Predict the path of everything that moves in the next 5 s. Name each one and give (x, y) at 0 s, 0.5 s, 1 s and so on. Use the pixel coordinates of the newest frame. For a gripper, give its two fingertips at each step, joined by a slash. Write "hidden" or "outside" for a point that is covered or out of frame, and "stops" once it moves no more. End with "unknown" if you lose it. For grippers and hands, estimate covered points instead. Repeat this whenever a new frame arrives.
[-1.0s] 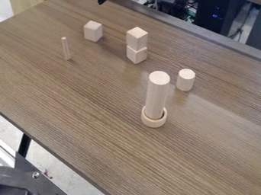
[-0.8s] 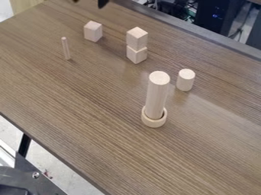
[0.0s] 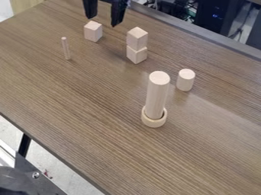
plain wooden cube: (137, 39) (137, 39) (137, 39) (137, 39) (137, 39) (137, 39) (137, 39) (137, 38) (125, 22) (119, 17) (113, 12)
black robot gripper: (90, 18)/(113, 26) (100, 21)/(121, 31) (106, 27)/(126, 40) (113, 24)/(133, 38) (117, 26)/(137, 40) (120, 29)/(139, 42) (124, 32)/(139, 42) (126, 32)/(140, 41) (113, 17)/(128, 23) (107, 13)/(122, 18) (102, 9)/(117, 14)

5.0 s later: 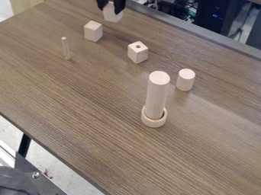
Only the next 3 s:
plain wooden cube: (113, 12) (105, 10) (98, 13) (97, 13) (95, 12) (93, 15) (91, 17)
black robot gripper: (102, 9)/(117, 14) (94, 8)/(109, 12) (86, 9)/(102, 13) (85, 9)/(101, 13) (84, 9)/(99, 13) (80, 14)/(98, 19) (78, 17)/(97, 22)

